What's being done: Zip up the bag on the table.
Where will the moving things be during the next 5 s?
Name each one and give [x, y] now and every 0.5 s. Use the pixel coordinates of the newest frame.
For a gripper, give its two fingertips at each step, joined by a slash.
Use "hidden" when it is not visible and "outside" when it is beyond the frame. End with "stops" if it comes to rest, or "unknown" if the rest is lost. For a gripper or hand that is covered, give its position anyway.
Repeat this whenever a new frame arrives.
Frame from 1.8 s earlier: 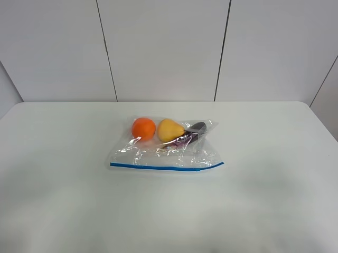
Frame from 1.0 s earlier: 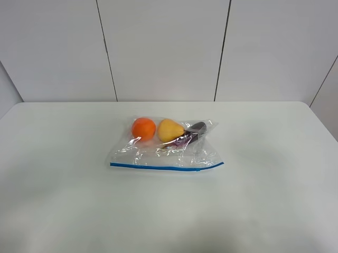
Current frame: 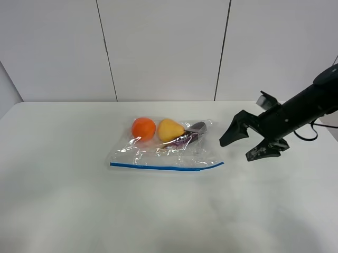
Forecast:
clear zip bag of produce with blue zipper: [165, 144] [165, 144] [165, 144] [165, 144] [165, 144] [165, 144] [164, 142] [164, 143] [162, 134] [161, 127] [161, 127]
right gripper: [221, 145]/[248, 160] [207, 150]/[227, 167] [205, 152]/[223, 169] [204, 152]/[222, 169] [203, 153]/[219, 171] [206, 159]/[215, 169] [209, 163]/[213, 168] [211, 165]/[213, 168] [206, 151]/[208, 154] [203, 140]/[204, 143] [203, 138]/[204, 141]

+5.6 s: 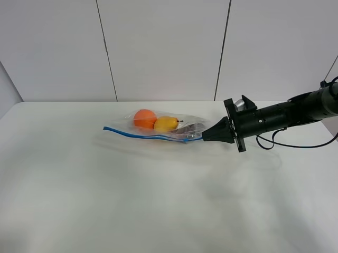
left gripper: outside outside [31, 62]/[44, 109] [105, 81]/[110, 127] [147, 98]/[151, 139] [172, 112]/[176, 147] [180, 117]/[182, 149] [188, 123]/[188, 150] [189, 131]/[189, 146] [187, 138]/[187, 142] [182, 138]/[182, 139]

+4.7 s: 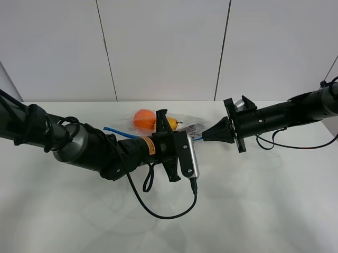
clear zip bag of produce with blue zipper: [161, 126] [161, 126] [164, 124] [166, 122] [166, 122] [165, 122] stops
left gripper: [186, 140]/[186, 141] [180, 137]/[180, 138] [153, 127]/[153, 129] [131, 117]/[131, 119] [115, 113]/[115, 115] [105, 109]/[109, 117] [79, 104]/[98, 118] [58, 117]/[89, 120] [54, 130]/[86, 131] [48, 137]/[80, 135] [26, 154]/[56, 152]

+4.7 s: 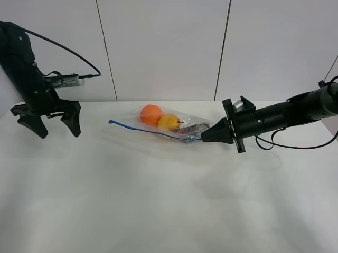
clear zip bag of produce with blue zipper: [164, 124] [164, 124] [164, 124] [164, 124] [164, 125] [164, 132] [165, 137] stops
left gripper: [43, 139]/[77, 137] [13, 166]/[39, 163] [0, 225]/[7, 220] outside outside outside outside outside outside outside outside
right gripper: [201, 138]/[202, 141] [202, 139]/[203, 142] [202, 139]/[203, 142] [202, 139]/[203, 142] [202, 140]/[203, 143] [203, 142]/[213, 155] [234, 142]/[259, 152] [265, 149]/[300, 150] [282, 163]/[321, 163] [306, 204]/[336, 205] [325, 215]/[337, 217]

